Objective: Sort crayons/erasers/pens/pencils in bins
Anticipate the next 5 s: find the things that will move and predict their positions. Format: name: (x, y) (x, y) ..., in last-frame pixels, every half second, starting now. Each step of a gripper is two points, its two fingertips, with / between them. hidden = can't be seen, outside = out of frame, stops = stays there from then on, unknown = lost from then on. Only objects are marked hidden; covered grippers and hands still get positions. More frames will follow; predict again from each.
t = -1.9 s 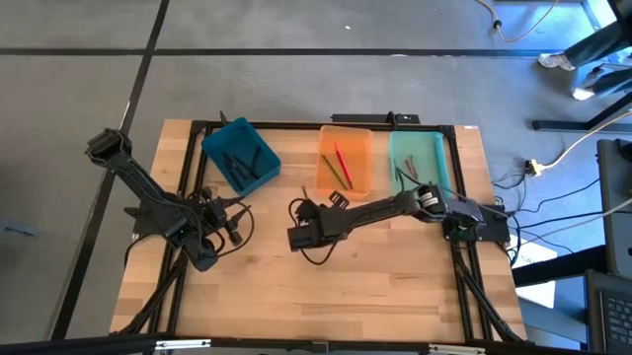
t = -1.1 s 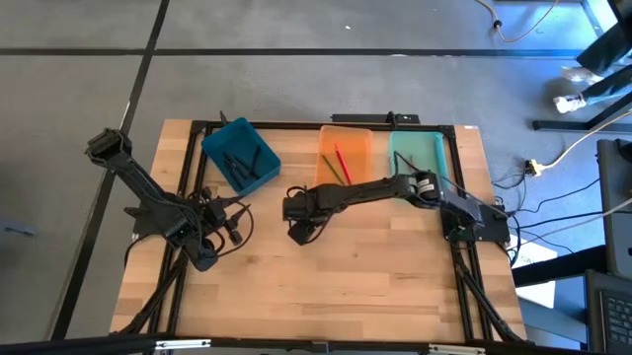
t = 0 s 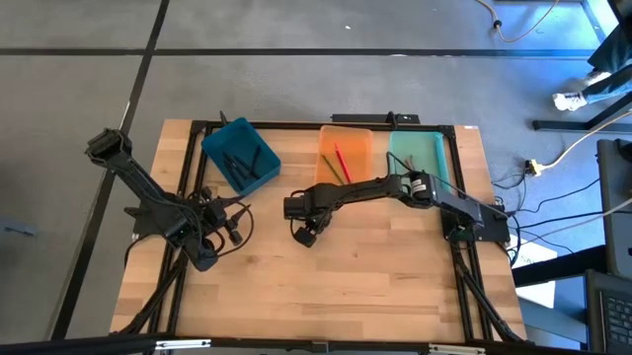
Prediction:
robot's left gripper: (245, 197)/(250, 204) (245, 197)/(250, 205) (246, 198)/(251, 206) (246, 198)/(251, 205) (246, 197)/(251, 205) (249, 201)/(254, 208) (272, 207)/(275, 215) (289, 202)/(291, 211) (289, 187)/(289, 197) (255, 167)/(257, 176) (249, 161)/(251, 169)
robot's right gripper: (321, 230)/(322, 229) (307, 211)/(308, 210) (343, 175)/(343, 174) (354, 175)/(354, 175) (340, 167)/(344, 163) (311, 184)/(316, 178) (309, 218)/(310, 210) (315, 209)/(314, 202) (319, 190)/(318, 182) (318, 169)/(317, 161) (319, 161)/(317, 154)

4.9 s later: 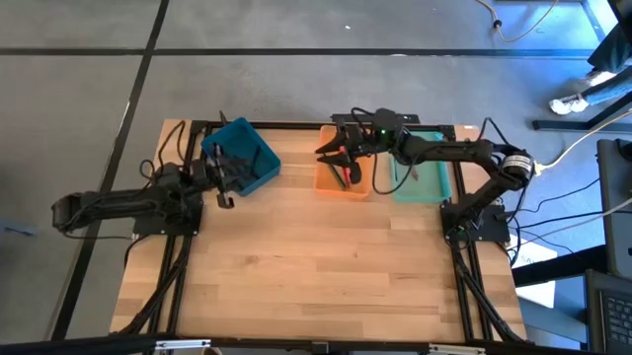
robot's left gripper: (249, 160)/(251, 169) (240, 159)/(242, 164) (241, 165)/(242, 171) (239, 167)/(240, 173) (239, 168)/(240, 174) (241, 176)/(241, 182) (245, 183)/(245, 189) (246, 182)/(246, 188) stops
robot's right gripper: (316, 161)/(315, 154) (338, 162)/(337, 155) (373, 172)/(372, 165) (387, 167)/(386, 159) (399, 172)/(398, 165) (407, 179)/(406, 172) (405, 189)/(403, 182) (403, 194)/(401, 187) (406, 212)/(402, 205) (413, 216)/(410, 208) (418, 227)/(413, 220)

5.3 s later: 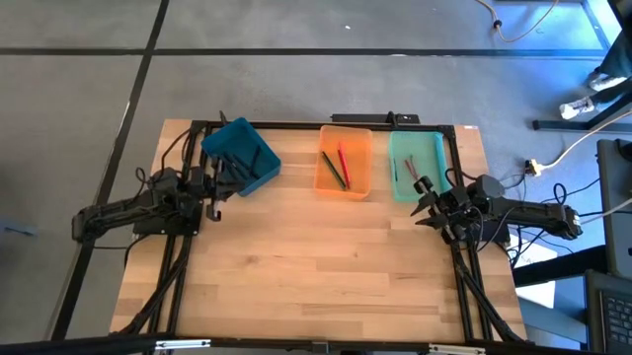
robot's right gripper: (415, 223)/(411, 216) (414, 222)/(410, 215) (416, 226)/(412, 219) (412, 218)/(409, 211) (409, 215)/(406, 207) (403, 206)/(403, 205) stops

